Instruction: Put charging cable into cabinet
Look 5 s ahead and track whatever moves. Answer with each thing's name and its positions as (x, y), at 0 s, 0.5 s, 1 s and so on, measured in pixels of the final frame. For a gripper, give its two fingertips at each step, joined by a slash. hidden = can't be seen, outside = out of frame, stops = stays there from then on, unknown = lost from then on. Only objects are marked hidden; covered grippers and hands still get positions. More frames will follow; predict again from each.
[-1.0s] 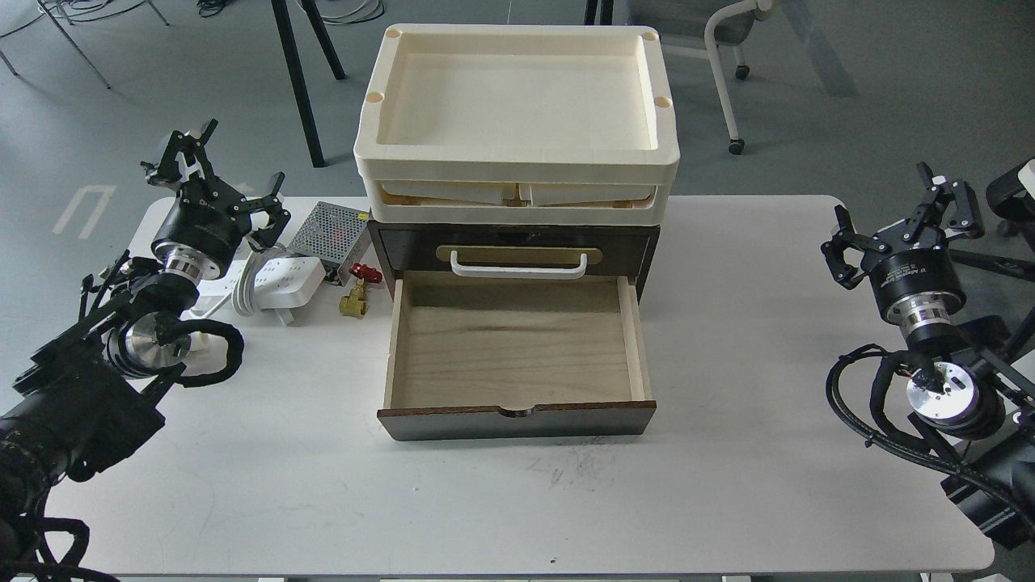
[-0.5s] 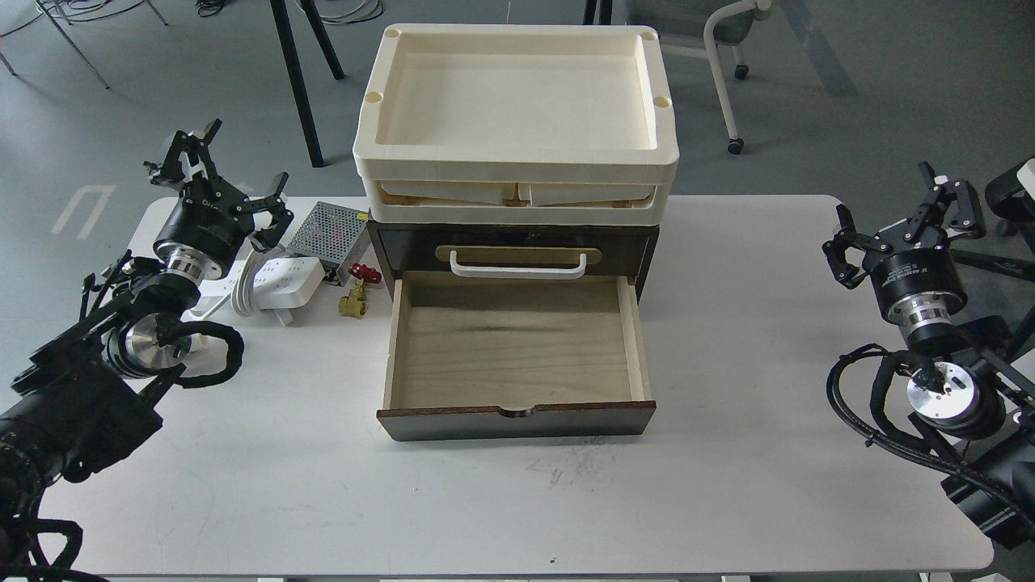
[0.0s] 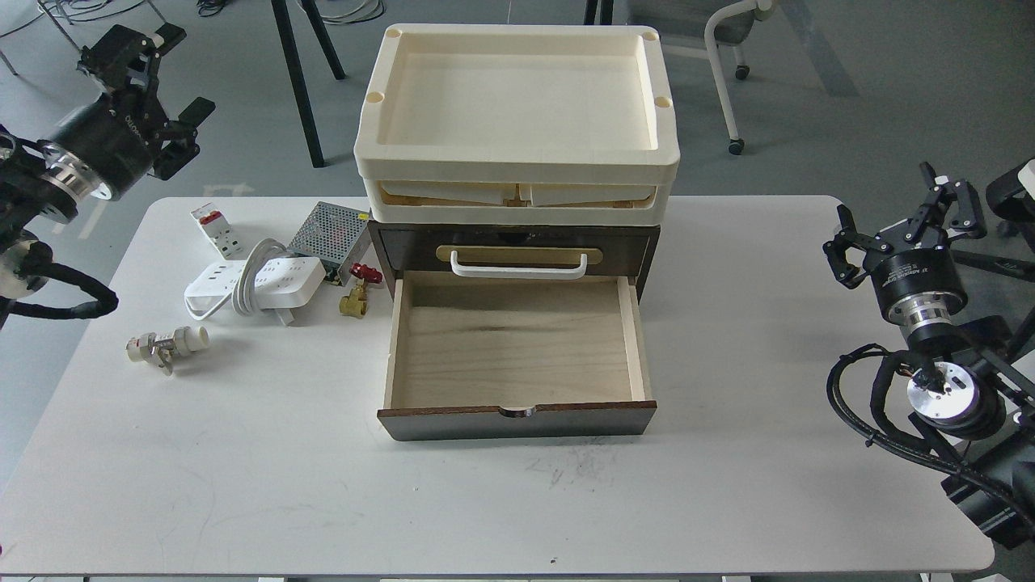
white power strip with coiled cable: (257, 283) (257, 283) (257, 283) (257, 282) (256, 281) (257, 276) (193, 188) (123, 94) hidden hidden hidden
robot's left gripper: (188, 40)/(213, 107) (269, 156)/(217, 161) (294, 252)/(243, 240) (265, 261)/(229, 255) (251, 276)/(232, 273) (252, 269)/(248, 269) (223, 241)/(219, 240) (104, 139)/(98, 138) outside outside outside

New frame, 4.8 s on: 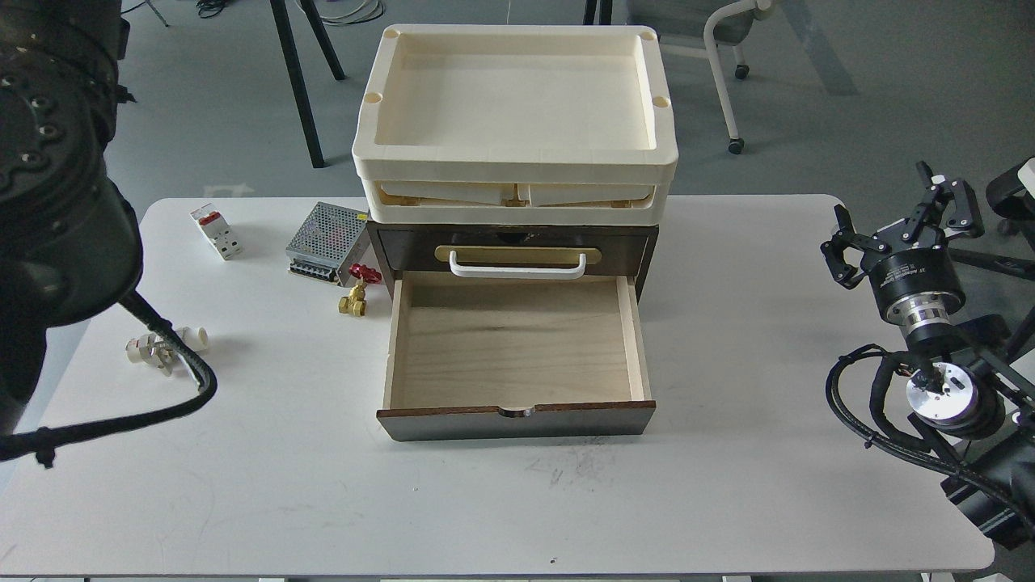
white power strip with coiled cable: hidden hidden hidden (698, 209) (657, 363) (553, 361) (515, 352) (508, 353) (502, 357) stops
robot's left gripper: outside outside outside (768, 179)/(768, 179) (673, 323)/(673, 323) (562, 332)/(561, 330) (536, 334)/(534, 330) (527, 331)/(515, 313) (596, 296)/(557, 261) outside outside/(205, 35)

